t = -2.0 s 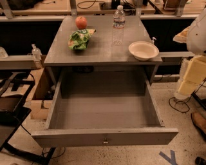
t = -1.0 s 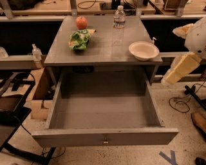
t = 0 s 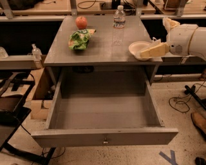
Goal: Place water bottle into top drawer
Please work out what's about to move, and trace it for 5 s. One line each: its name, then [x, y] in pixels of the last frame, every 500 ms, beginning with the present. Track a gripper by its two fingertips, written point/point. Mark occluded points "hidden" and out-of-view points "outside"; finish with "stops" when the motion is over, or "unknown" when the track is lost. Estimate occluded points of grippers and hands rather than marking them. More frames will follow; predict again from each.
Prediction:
robot gripper: [137, 55]/[164, 20] [131, 45]/[158, 14] [126, 34]/[151, 9] [117, 25]/[141, 4] [110, 20]/[133, 4] [110, 21]/[133, 6] [111, 22]/[134, 10] [109, 22]/[130, 12] [110, 20]/[123, 13] [111, 19]/[119, 14] [110, 19]/[117, 14]

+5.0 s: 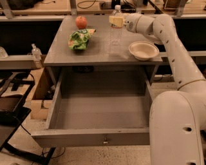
clear plastic water bottle: [117, 26] [117, 18] [117, 15] [125, 14] [132, 26] [127, 60] [126, 71] [121, 76] [117, 80] [114, 84] [112, 85]
robot gripper: [110, 19]/[117, 14] [110, 10]/[117, 6] [110, 7]/[118, 2] [117, 5]/[127, 2] [123, 18]/[134, 9] [118, 54]/[128, 45] [116, 66]/[126, 57] [112, 70]/[122, 62] [109, 75]/[117, 67] [106, 80]/[115, 72] [105, 82]/[113, 74]

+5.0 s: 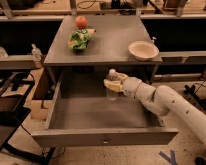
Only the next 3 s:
clear plastic water bottle: [112, 85] [111, 86] [109, 89] stops
robot gripper: [105, 82]/[113, 74] [104, 83]/[112, 75] [102, 84]/[110, 77] [102, 85]/[109, 78] [101, 85]/[109, 78] [99, 89]/[113, 75] [96, 94]/[117, 73]

